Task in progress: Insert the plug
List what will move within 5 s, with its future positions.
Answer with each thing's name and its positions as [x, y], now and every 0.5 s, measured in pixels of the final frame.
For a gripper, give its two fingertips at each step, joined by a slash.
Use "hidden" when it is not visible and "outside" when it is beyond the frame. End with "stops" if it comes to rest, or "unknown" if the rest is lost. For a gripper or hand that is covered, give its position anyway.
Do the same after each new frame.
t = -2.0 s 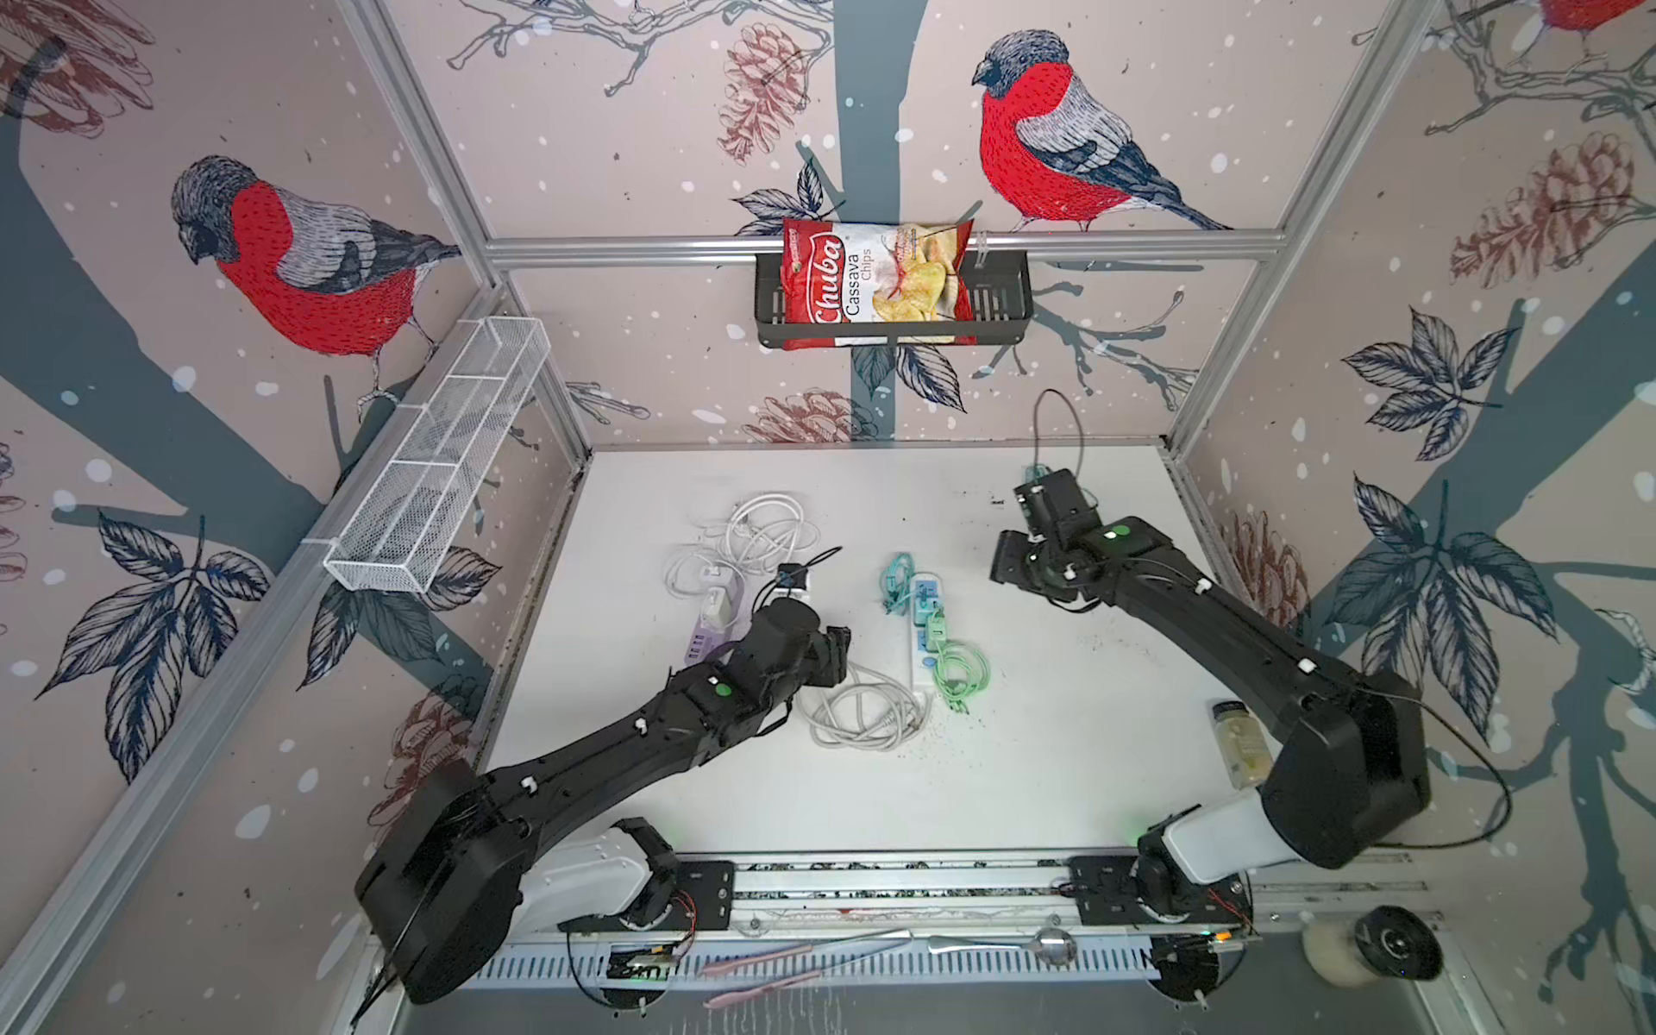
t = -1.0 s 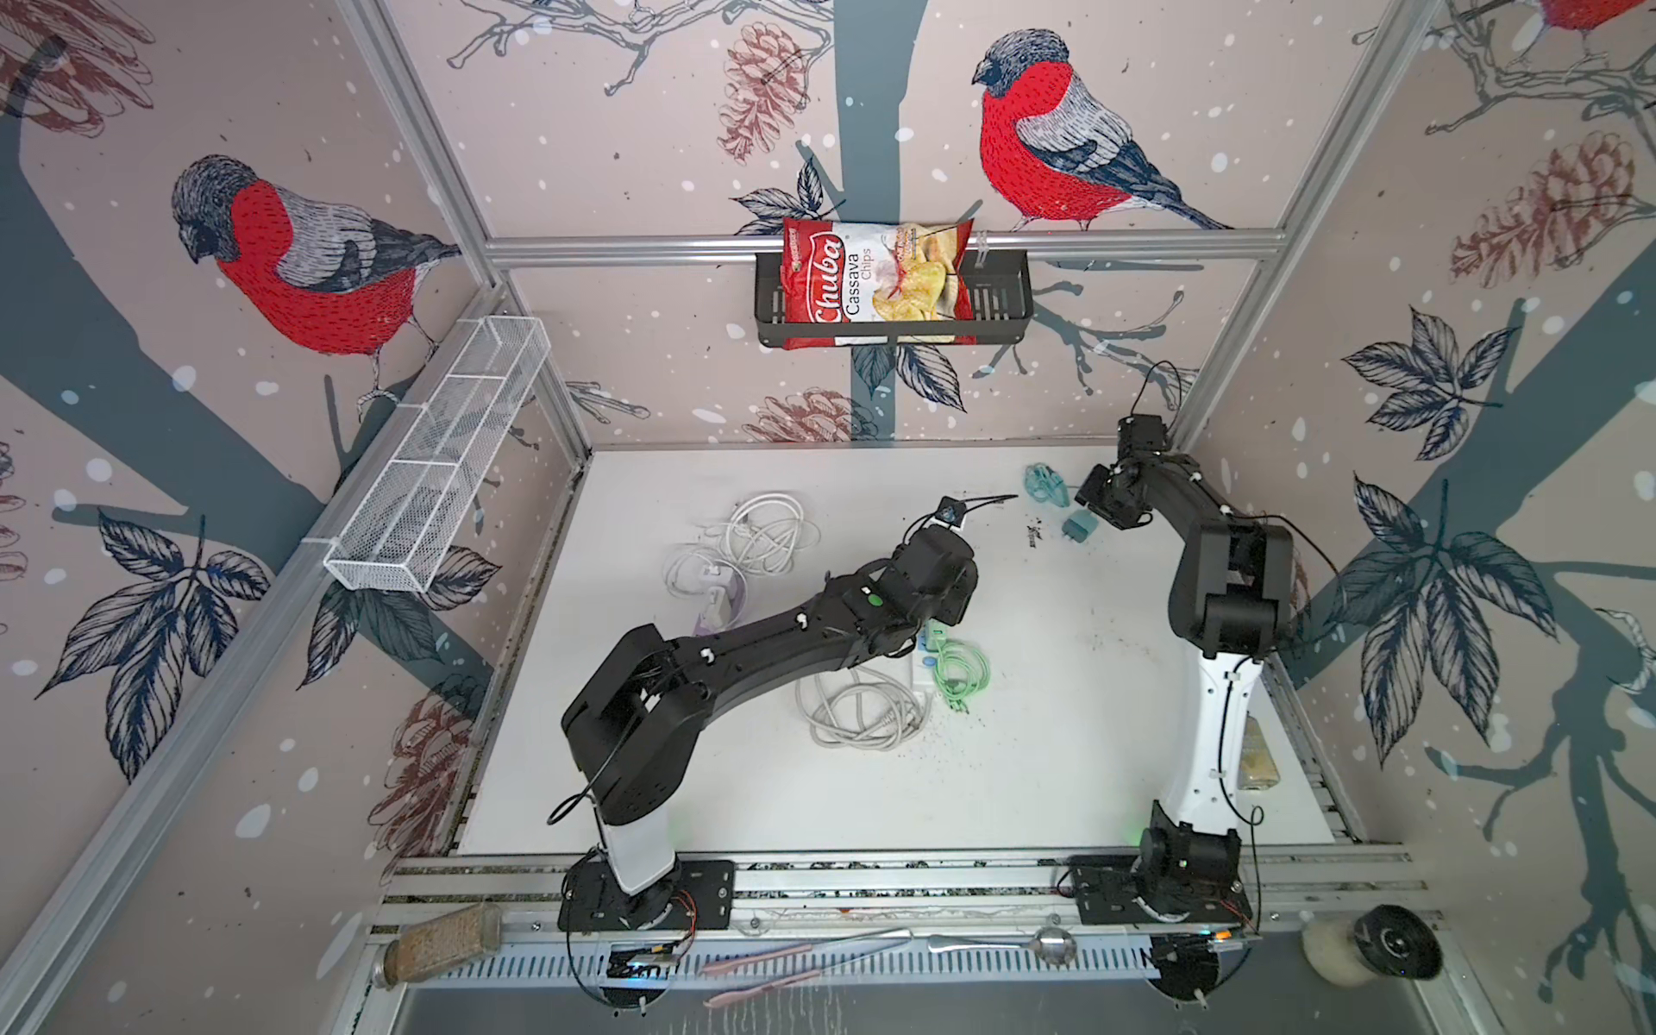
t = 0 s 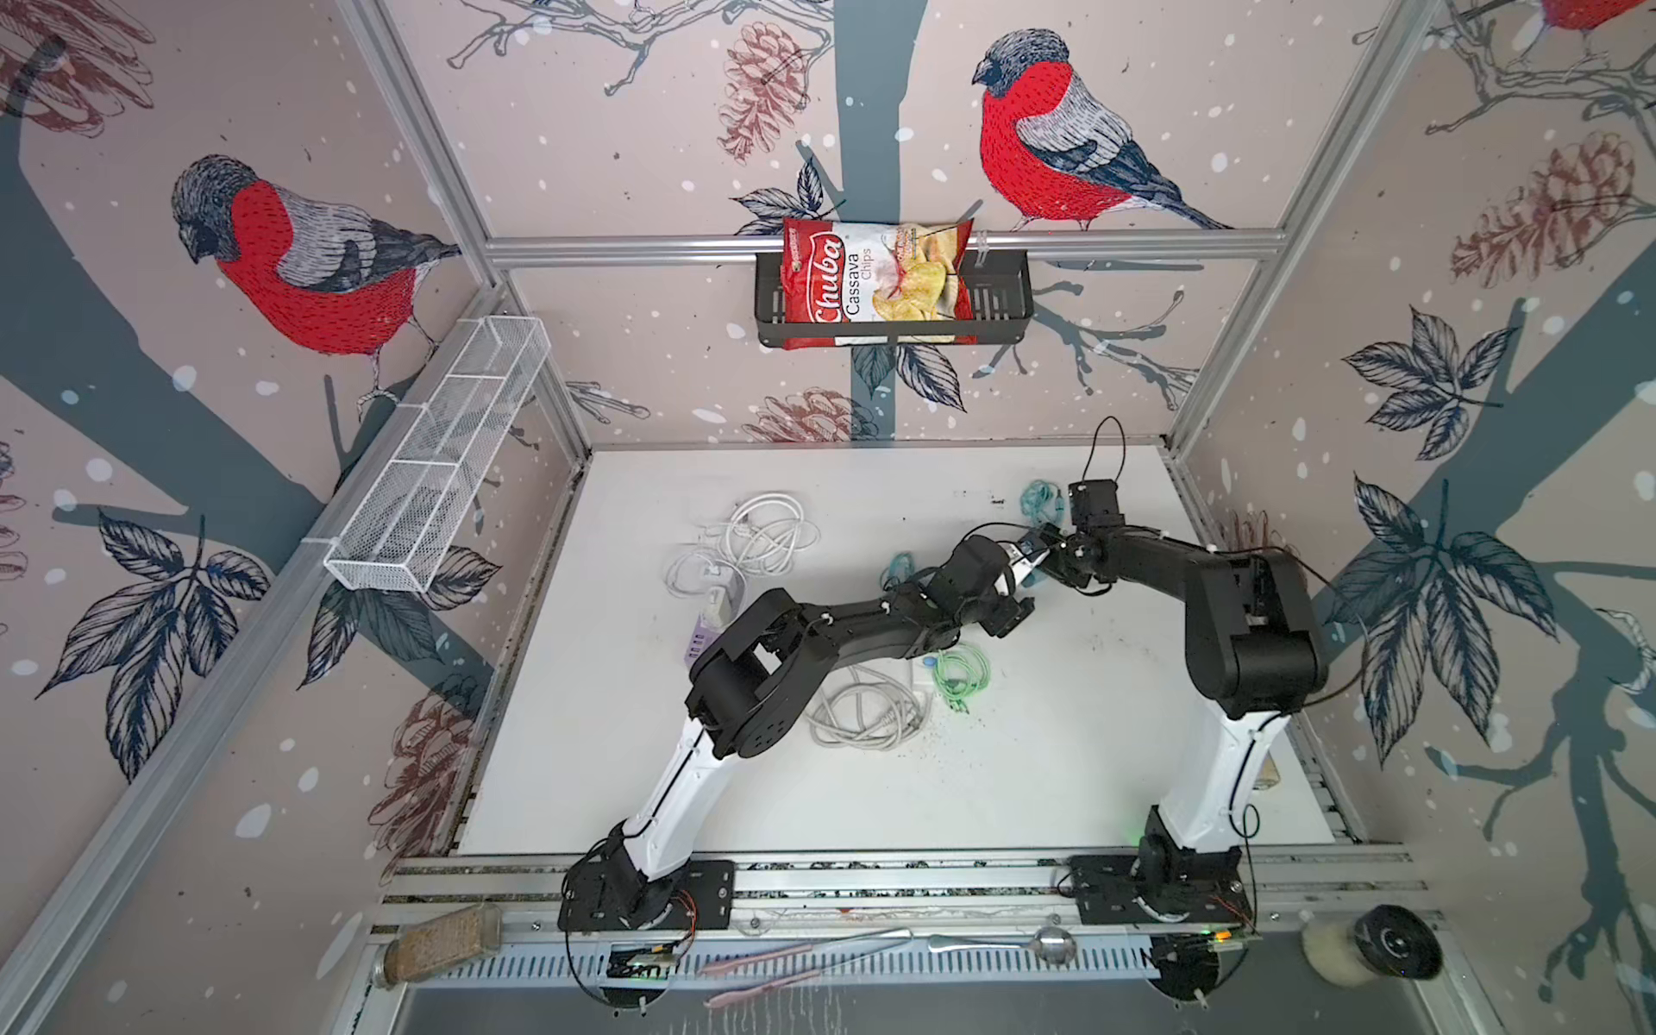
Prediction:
teal charger plug: [1038, 556] [1046, 577] hidden hidden hidden hidden [1037, 574] [1022, 572] [1023, 574] [1014, 582] [1008, 589]
coiled teal cable: [1040, 502] [1036, 514] [1033, 517] [1037, 522] [1040, 525] [1034, 526] [1056, 572] hidden hidden hidden hidden
robot's left gripper: [1002, 567]/[1032, 602] [1019, 569]/[1044, 606] [1030, 570]/[1051, 604] [1031, 575]/[1047, 604] [1033, 580]/[1045, 601] [1021, 563]/[1035, 585] [1021, 563]/[1036, 587] [1019, 556]/[1034, 581] [1016, 560]/[1029, 587] stops
robot's right gripper: [1024, 558]/[1045, 571] [1038, 569]/[1066, 590] [1054, 576]/[1081, 599] [1076, 564]/[1103, 588] [1092, 560]/[1118, 584] [1125, 555]/[1151, 582] [1058, 545]/[1081, 562] [1026, 558]/[1046, 568] [1020, 558]/[1038, 564] [1008, 569]/[1023, 574] [1004, 577]/[1019, 582]

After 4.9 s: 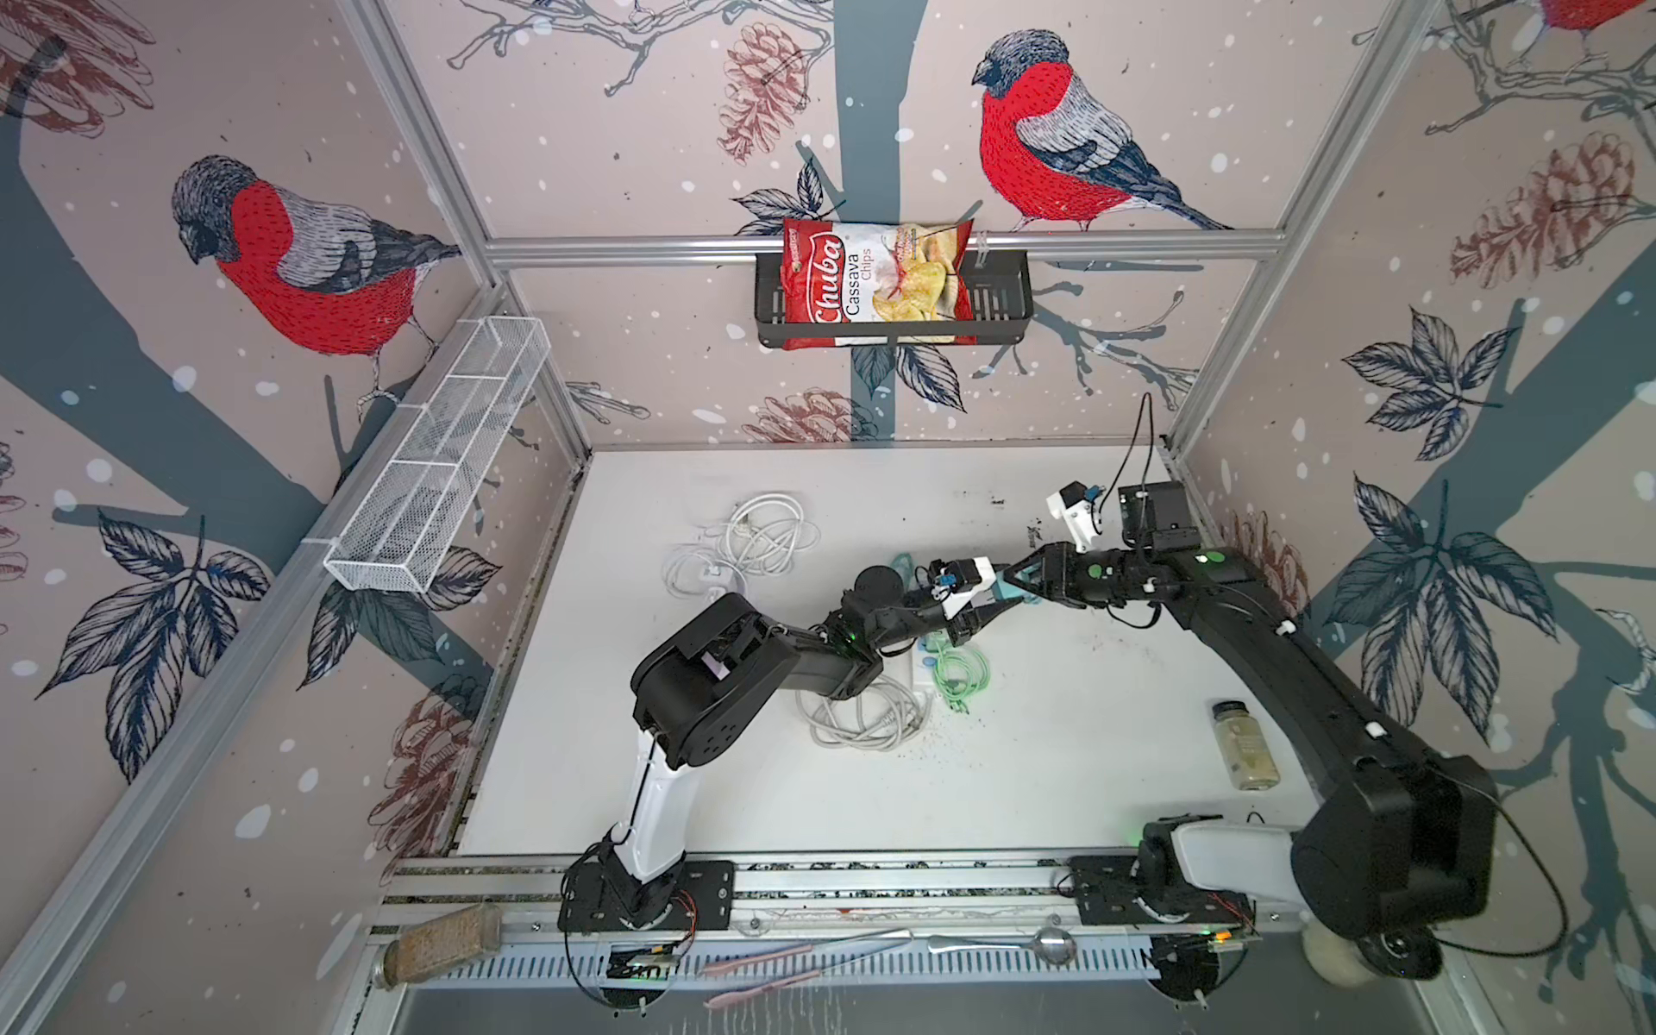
teal charger plug: [1009, 587] [1004, 593] [1004, 593] [1010, 586] [1025, 569] [1043, 552] [1070, 536] [1087, 539] [1078, 543] [1030, 550] [970, 541]
white and blue power strip: [929, 621] [929, 621] [929, 621] [929, 621] [929, 621] [929, 621] [929, 621] [929, 621] [908, 624] [856, 630] [814, 641]
coiled teal cable: [895, 580] [895, 580] [895, 580] [895, 580] [895, 580] [895, 580] [895, 580] [895, 580] [877, 580] [830, 581] [795, 588]
coiled white power cord: [864, 709] [864, 709] [864, 709] [864, 709] [864, 709] [864, 709] [864, 709] [864, 709] [843, 709] [788, 711] [729, 706]
robot's left gripper: [1009, 568]/[1022, 596] [1002, 575]/[1013, 603] [1001, 575]/[1013, 604] [1002, 575]/[1013, 603] [999, 575]/[1010, 603] [976, 548]/[1010, 612] [963, 620]/[1000, 661] [1016, 667]/[1034, 682] [964, 665]/[983, 673] [878, 674]/[895, 676] [826, 688]/[845, 688]
robot's right gripper: [1005, 575]/[1019, 580] [1005, 582]/[1020, 587] [1001, 587]/[1018, 593] [1000, 591]/[1014, 595] [1003, 591]/[1013, 593] [1050, 551]/[1060, 557] [1069, 544]/[1081, 549] [1099, 542]/[1112, 547] [1090, 545]/[1103, 550] [1046, 559]/[1060, 563] [965, 539]/[978, 540]

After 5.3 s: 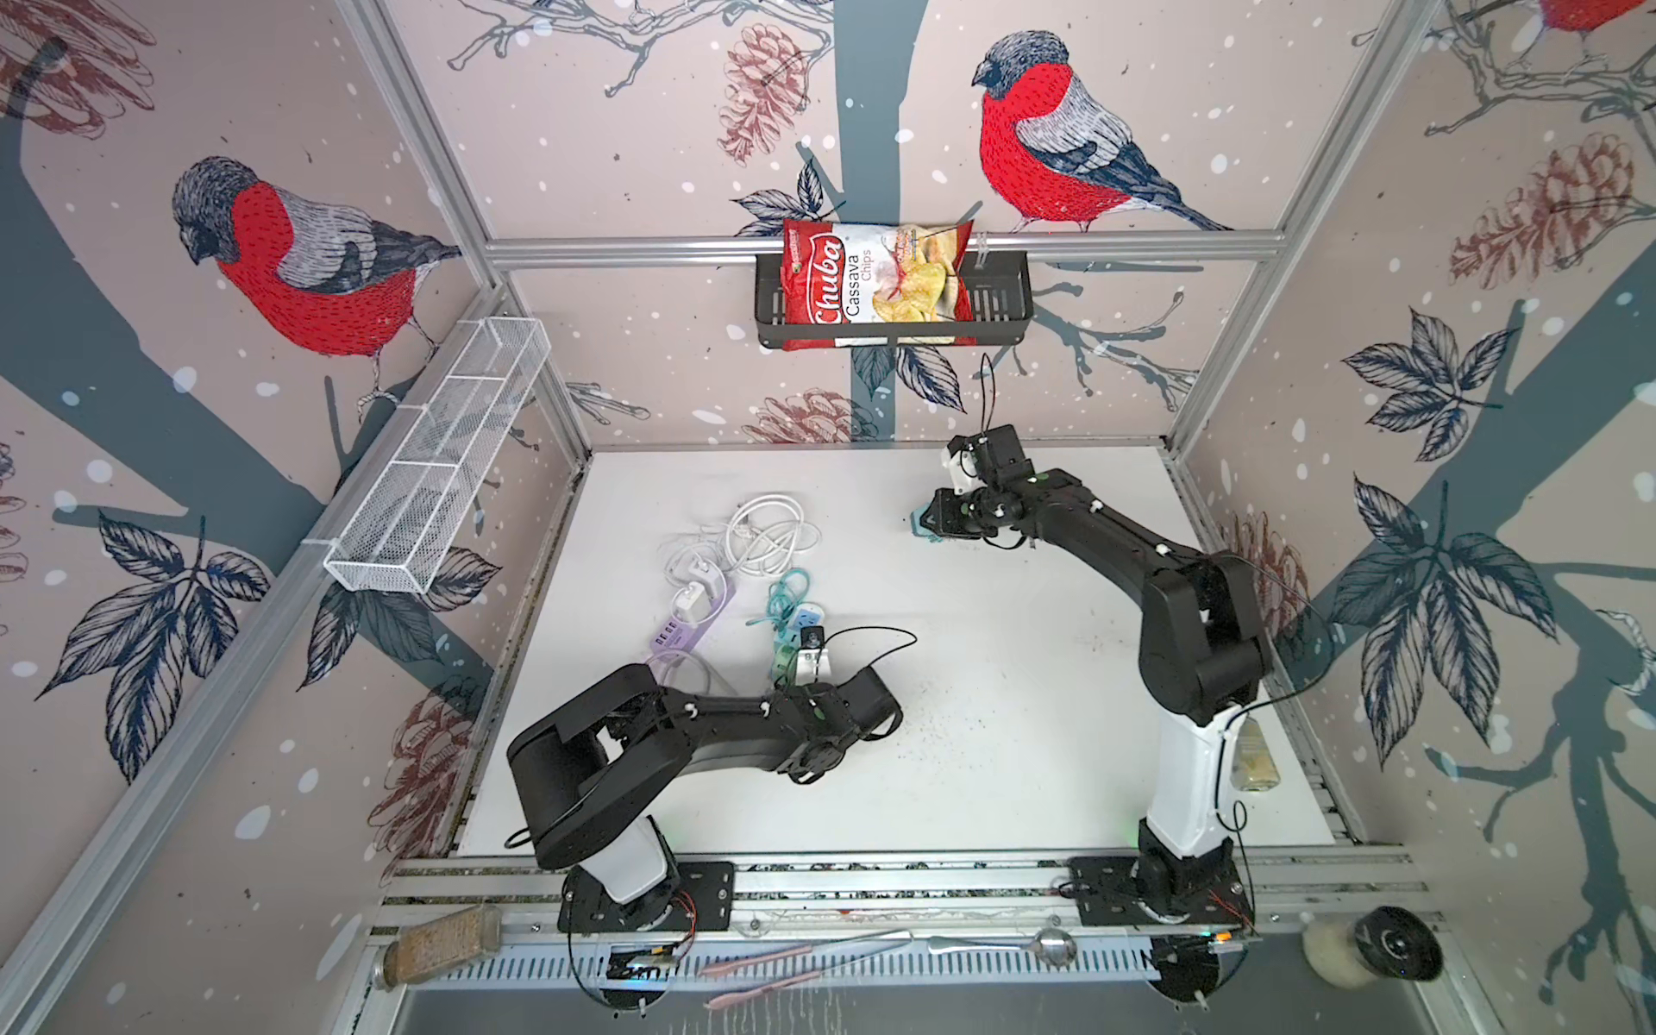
teal charger plug: [924, 523] [882, 523] [908, 517] [941, 533] [974, 549] [998, 579] [995, 616] [979, 629] [976, 631] [986, 644] [997, 647]
white and blue power strip: [797, 652] [789, 660] [784, 657] [825, 657] [866, 657] [903, 668] [921, 683] [921, 683] [921, 683] [945, 674] [958, 677]
coiled green cable: hidden hidden [807, 709] [833, 709] [859, 709] [881, 717] [890, 730] [890, 730] [890, 730] [892, 693] [899, 684]
coiled teal cable: [784, 598] [779, 600] [779, 598] hidden hidden hidden [926, 607] stops
coiled white power cord: [688, 699] [673, 693] [668, 691] [695, 693] [723, 695] [744, 695] [746, 692] [739, 690] [737, 688] [770, 667] [778, 656]
robot's left gripper: [801, 698]/[819, 697] [794, 715]/[835, 710] [684, 723]/[724, 691] [718, 644]/[750, 631] [784, 615]/[810, 613] [900, 631]/[924, 640] [844, 590]/[883, 602] [824, 715]/[849, 720] [846, 736]/[865, 738] [843, 678]/[858, 679] [860, 666]/[873, 668]
robot's right gripper: [921, 521]/[933, 522] [876, 520]/[888, 520] [906, 516]/[918, 517] [935, 520]/[947, 521] [959, 557]/[971, 557] [1004, 578]/[1018, 580] [995, 628]/[1009, 628] [978, 630]/[992, 630] [973, 633]/[987, 632] [979, 652]/[993, 651] [999, 653]/[1014, 653]

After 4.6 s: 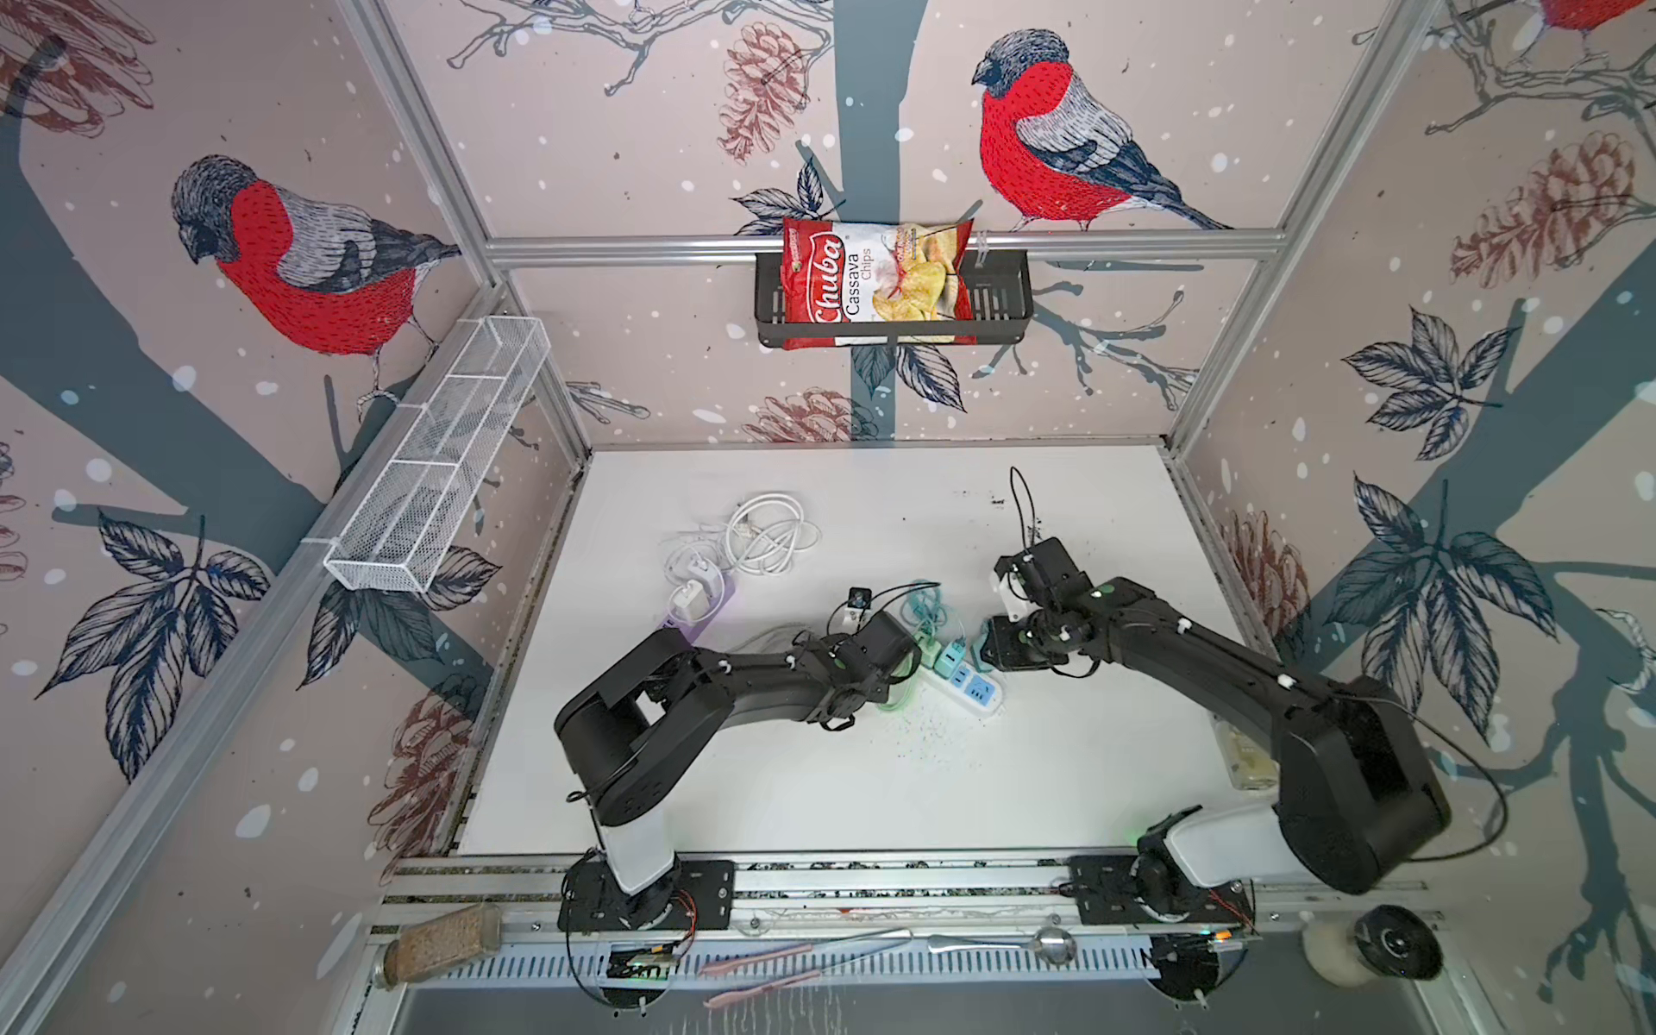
white and blue power strip: [950, 673] [960, 678] [960, 678] [957, 678] [957, 678] [957, 678] [969, 668] [979, 657] [980, 650] [977, 639] [961, 616]
coiled green cable: [893, 686] [900, 683] [900, 681] [898, 675] [898, 675] [898, 675] [911, 656] [919, 637] [915, 624] [909, 607] [901, 577]
coiled teal cable: [924, 611] [934, 611] [934, 608] [934, 605] [934, 605] [934, 605] [949, 595] [962, 586] [967, 584] [970, 582] hidden
coiled white power cord: [776, 662] [779, 655] [776, 652] [774, 652] [774, 652] [774, 652] [799, 642] [818, 630] [818, 621] [817, 608] [811, 583]
robot's left gripper: [853, 667]/[866, 669] [857, 671]/[870, 673] [847, 679]/[860, 682] [835, 689]/[847, 692] [820, 695]/[834, 697] [821, 695]/[837, 698] [873, 665]/[884, 669] [891, 621]/[898, 623] [884, 611]/[892, 613] [890, 598]/[896, 600] [878, 554]/[885, 555]
robot's right gripper: [983, 656]/[997, 656] [999, 647]/[1014, 648] [989, 670]/[1006, 670] [1004, 692]/[1021, 689] [986, 691]/[1002, 686] [978, 698]/[993, 692] [993, 697]/[1009, 693] [1001, 675]/[1017, 672] [995, 657]/[1011, 652] [994, 658]/[1009, 652] [965, 625]/[979, 620]

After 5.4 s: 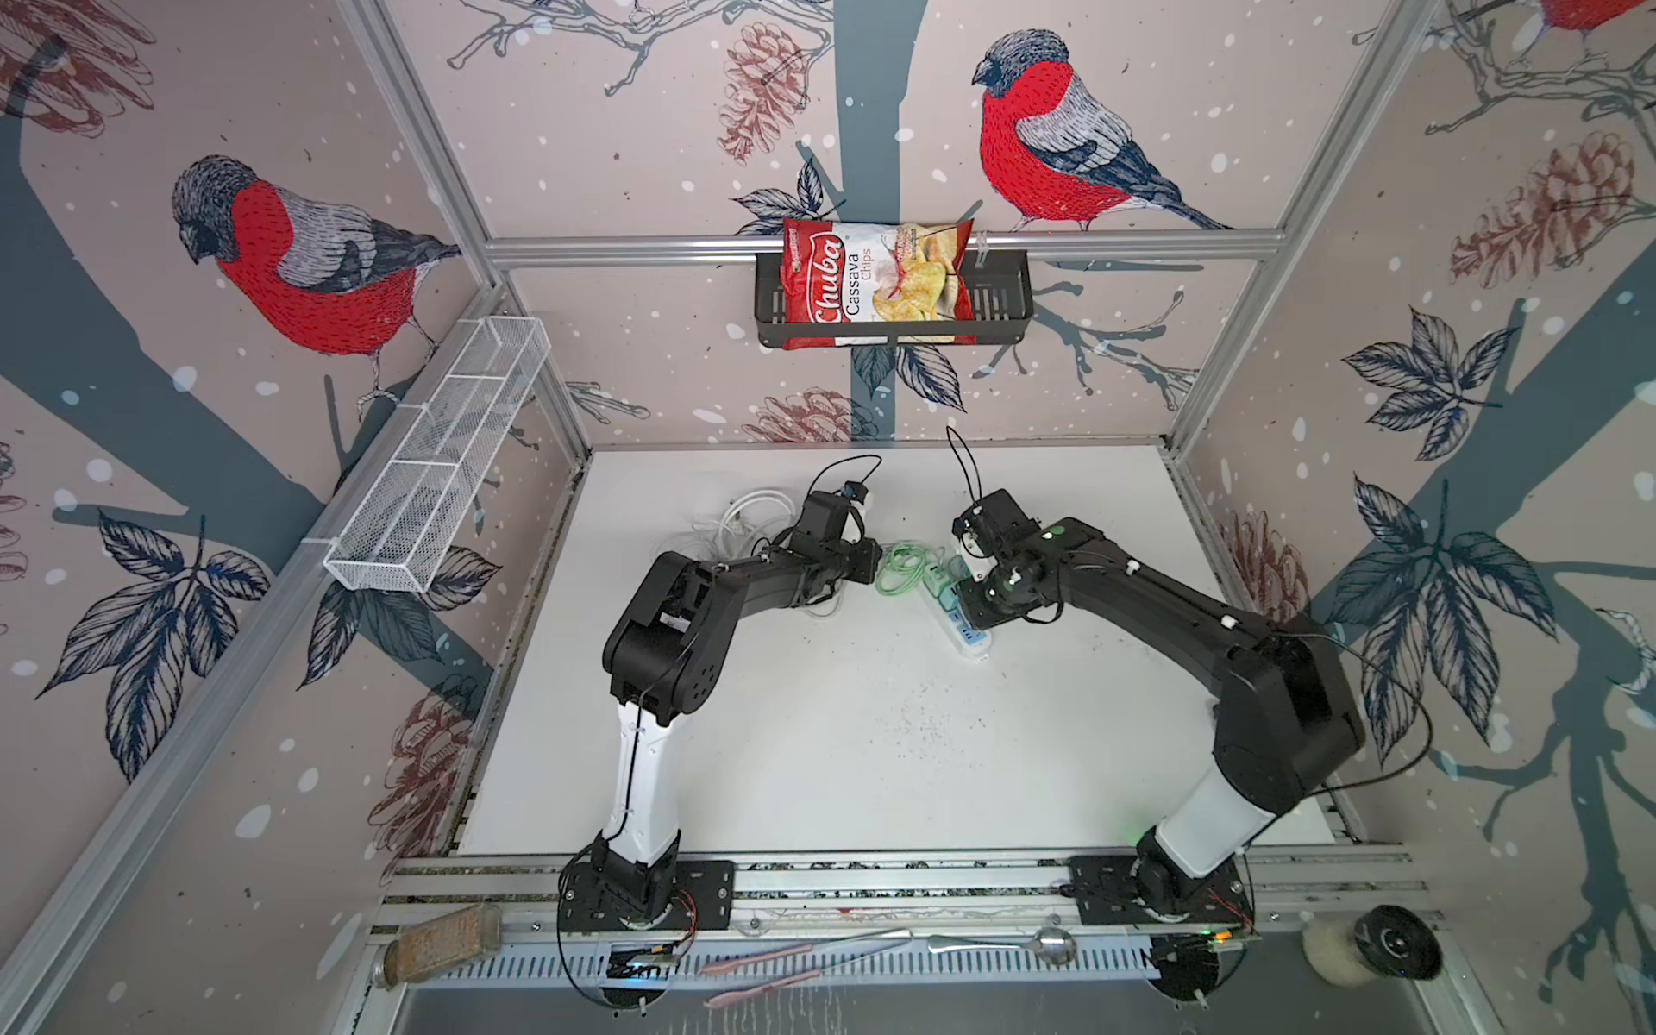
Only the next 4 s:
robot's left gripper: [873, 551]/[882, 553] [870, 551]/[879, 553] [868, 555]/[877, 557] [867, 554]/[876, 556] [864, 555]/[873, 557] [836, 543]/[859, 548] [747, 530]/[804, 530] [609, 605]/[674, 584] [625, 604]/[691, 589]
robot's right gripper: [968, 615]/[983, 611] [970, 630]/[984, 625] [968, 626]/[982, 621] [964, 620]/[978, 615] [965, 625]/[979, 620] [959, 634]/[976, 628] [941, 594]/[1000, 578] [1092, 529]/[1162, 552] [1149, 604]/[1218, 636]

